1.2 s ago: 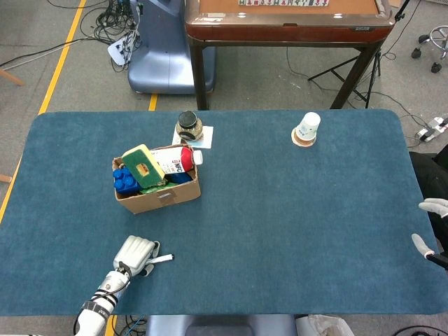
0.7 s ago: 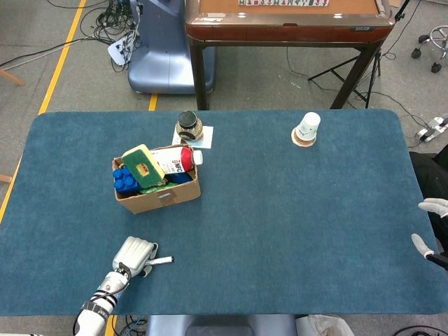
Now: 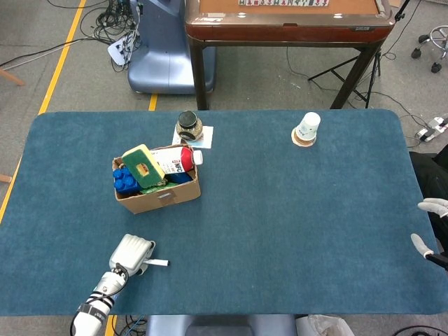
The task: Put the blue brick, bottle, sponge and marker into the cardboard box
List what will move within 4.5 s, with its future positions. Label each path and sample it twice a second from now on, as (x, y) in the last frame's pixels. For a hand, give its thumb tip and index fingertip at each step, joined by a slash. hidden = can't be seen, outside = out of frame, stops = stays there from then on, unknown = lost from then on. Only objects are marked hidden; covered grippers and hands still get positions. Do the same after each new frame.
white marker: (151, 262) (149, 242) (146, 217) (144, 200) (151, 190) (150, 186) (154, 188) (160, 186) stops
left robot hand: (146, 265)/(149, 256) (143, 245)/(146, 236) (139, 221)/(143, 211) (137, 204)/(139, 194) (145, 195)/(147, 184) (144, 192)/(146, 181) (145, 194)/(146, 180) (144, 198)/(147, 176) (133, 211)/(136, 185) (113, 232)/(114, 203)
right robot hand: (413, 236)/(419, 205) (412, 236)/(418, 205) (411, 236)/(416, 205) (410, 236)/(415, 205) (412, 236)/(418, 205) (412, 236)/(417, 205) (412, 236)/(417, 205) (412, 236)/(417, 205) (409, 237)/(413, 206) (401, 238)/(404, 208)

